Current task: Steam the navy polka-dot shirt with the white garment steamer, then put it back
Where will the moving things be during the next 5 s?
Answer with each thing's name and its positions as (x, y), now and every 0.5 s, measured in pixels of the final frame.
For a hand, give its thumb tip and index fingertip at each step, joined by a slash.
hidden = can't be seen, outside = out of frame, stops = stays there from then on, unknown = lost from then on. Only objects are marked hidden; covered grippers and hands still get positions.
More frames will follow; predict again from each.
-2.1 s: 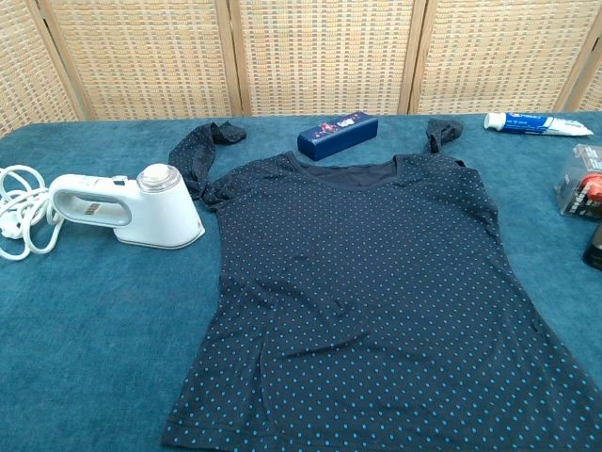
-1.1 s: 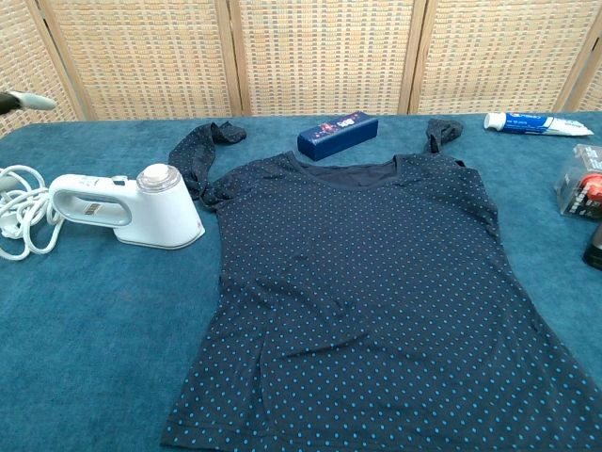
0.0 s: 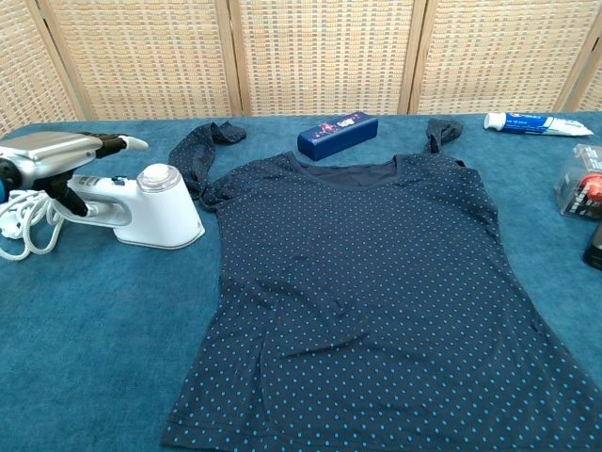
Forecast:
white garment steamer: (132, 207) (135, 202) (140, 191) (166, 145) (255, 86) (373, 125) (453, 230) (451, 268) (425, 265) (382, 248) (328, 226)
five-fingered robot hand: (103, 211)/(148, 146) (117, 202)/(150, 156) (124, 188)/(144, 162) (146, 145)/(165, 113) (234, 85)/(256, 49) (352, 113)/(379, 84) (426, 211)/(455, 186) (426, 251)/(453, 228) (401, 252)/(426, 228) (361, 236)/(387, 212) (310, 215)/(337, 192)

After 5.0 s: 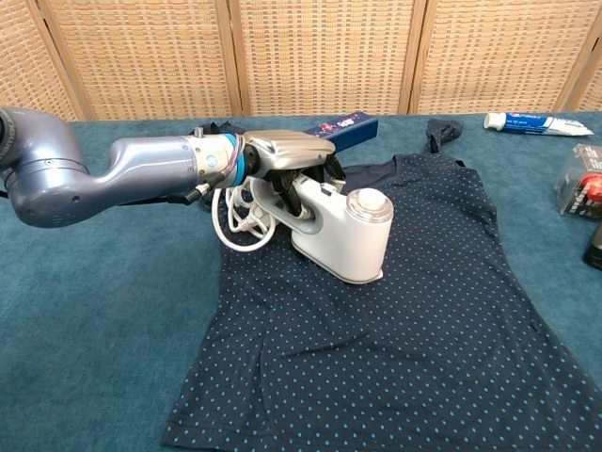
white garment steamer: (328, 226) (351, 258) (347, 262) (309, 238) (315, 251) (364, 290) (346, 281) (287, 243) (298, 286) (317, 348) (294, 324)
five-fingered robot hand: (310, 215)/(337, 192) (329, 246)/(359, 221) (324, 248)/(355, 226) (290, 227)/(319, 205) (293, 240)/(322, 216) (335, 275)/(367, 250) (317, 266)/(350, 243) (265, 232)/(295, 211) (268, 268)/(304, 248) (280, 323)/(321, 304) (263, 302)/(301, 282)

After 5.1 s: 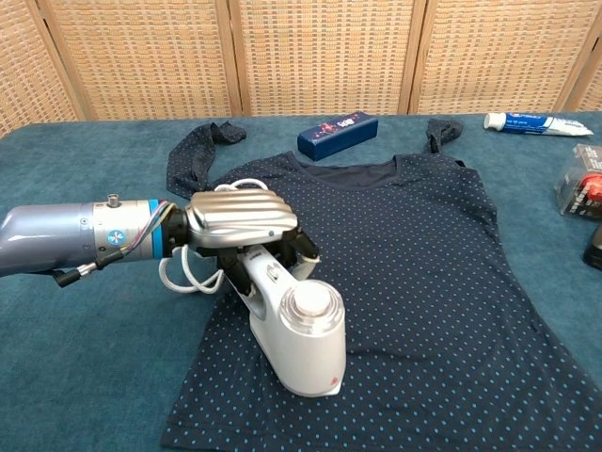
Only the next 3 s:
white garment steamer: (290, 318) (243, 265) (182, 190) (114, 150) (120, 183) (128, 199) (131, 207)
five-fingered robot hand: (260, 297)/(297, 277) (213, 250)/(247, 228) (156, 185)/(182, 156) (94, 152)/(111, 120) (107, 184)/(123, 158) (116, 203)/(144, 161) (105, 219)/(152, 150)

